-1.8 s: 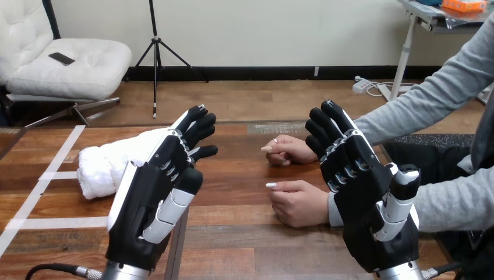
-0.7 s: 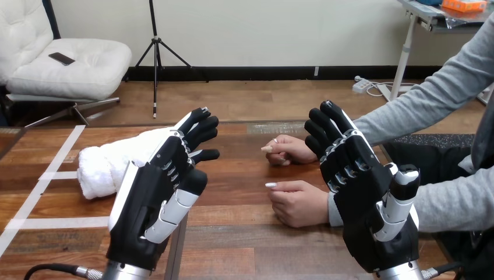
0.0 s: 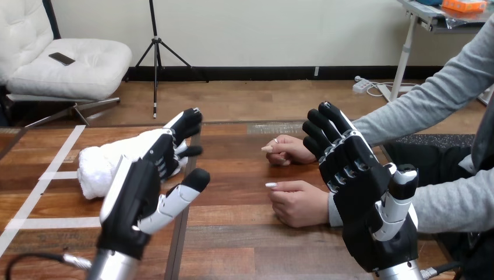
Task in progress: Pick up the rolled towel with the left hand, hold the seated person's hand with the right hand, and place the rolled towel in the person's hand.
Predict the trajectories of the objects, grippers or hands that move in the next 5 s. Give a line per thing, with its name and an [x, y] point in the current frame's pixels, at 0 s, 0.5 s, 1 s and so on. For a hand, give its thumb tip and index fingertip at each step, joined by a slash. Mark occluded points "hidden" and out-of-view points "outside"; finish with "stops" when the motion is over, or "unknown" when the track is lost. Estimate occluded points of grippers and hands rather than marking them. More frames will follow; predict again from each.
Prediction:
left robot hand: [205, 172]/[198, 109] [201, 161]/[188, 100] [197, 142]/[178, 79] [197, 138]/[175, 80] [197, 135]/[171, 80] [193, 136]/[166, 84] [186, 137]/[155, 89] [177, 132]/[142, 90] [173, 133]/[135, 92] [170, 137]/[130, 94] [168, 141]/[126, 97]

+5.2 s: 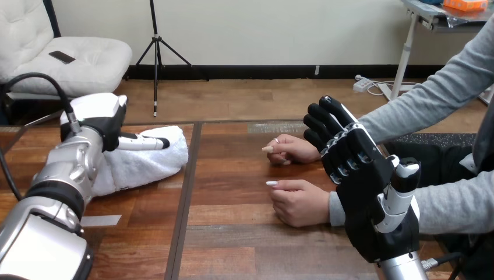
left robot hand: [169, 143]/[127, 100] [174, 149]/[130, 107] [178, 150]/[134, 111] [184, 152]/[140, 114] [187, 156]/[144, 118] [191, 164]/[148, 124] [193, 169]/[151, 130] [192, 173]/[150, 132] [193, 173]/[150, 134] [194, 168]/[150, 137] [191, 163]/[148, 138]
right robot hand: [411, 162]/[324, 97] [412, 163]/[325, 97] [414, 164]/[326, 97] [413, 163]/[325, 98] [414, 164]/[324, 98] [418, 164]/[324, 96] [424, 164]/[326, 92] [429, 165]/[328, 91] [433, 167]/[331, 93] stops

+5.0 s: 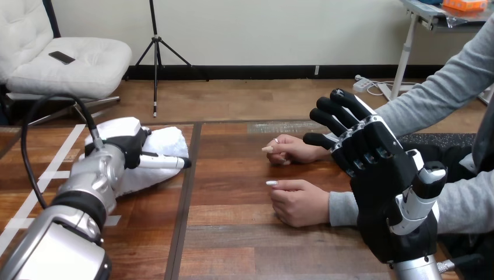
rolled white towel: [134, 165] [135, 167] [138, 176] [142, 184] [147, 194] [147, 202] [148, 210] [153, 208] [159, 198] [164, 194] [163, 195]
left robot hand: [191, 163]/[148, 138] [191, 159]/[149, 138] [194, 151]/[152, 141] [198, 145]/[156, 146] [210, 147]/[171, 159] [216, 158]/[177, 169] [223, 169]/[183, 180] [225, 168]/[188, 159] [229, 158]/[196, 144] [236, 148]/[207, 134] [240, 134]/[215, 115]

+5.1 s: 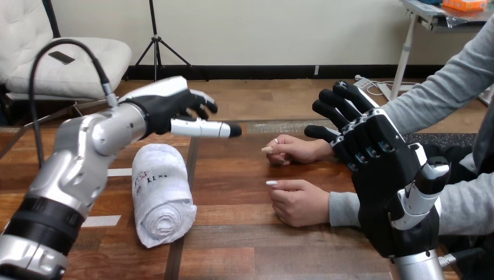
rolled white towel: [163, 195] [163, 195] [163, 195] [163, 195] [159, 196] [152, 194] stops
left robot hand: [241, 131]/[216, 111] [243, 111]/[227, 80] [236, 121]/[227, 67] [201, 177]/[211, 113] [170, 210]/[192, 146] [157, 207]/[191, 140] [151, 207]/[196, 142] [151, 206]/[201, 145] [158, 199]/[206, 138] [174, 191]/[211, 127] [199, 152]/[214, 90]
right robot hand: [440, 162]/[337, 84] [439, 162]/[336, 84] [436, 161]/[335, 84] [438, 161]/[335, 84] [439, 163]/[337, 87] [439, 165]/[338, 88] [439, 165]/[338, 90] [438, 166]/[338, 91] stops

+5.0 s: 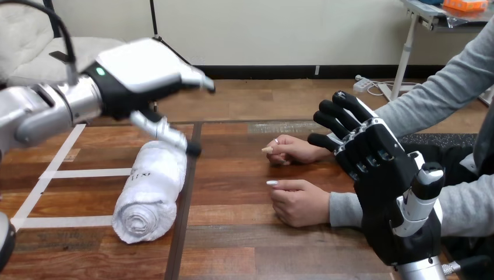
left robot hand: [199, 152]/[214, 90] [201, 108]/[203, 51] [189, 72]/[169, 20] [174, 84]/[133, 39] [174, 120]/[115, 77] [188, 135]/[117, 99] [192, 138]/[119, 111] [183, 139]/[109, 119] [178, 144]/[104, 131] [178, 153]/[104, 145] [181, 152]/[110, 144]

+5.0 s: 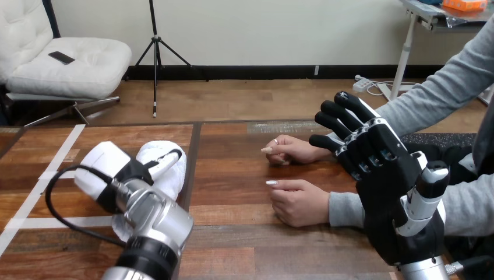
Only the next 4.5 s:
rolled white towel: [151, 191] [151, 191] [150, 191] [150, 192] [154, 197] [158, 202] stops
left robot hand: [181, 152]/[110, 144] [188, 149]/[118, 139] [192, 161]/[123, 148] [193, 165]/[125, 156] [194, 169]/[127, 160] [195, 179]/[128, 162] [196, 188]/[131, 159] [197, 193]/[133, 156] [198, 196]/[135, 155] [198, 197]/[135, 155]

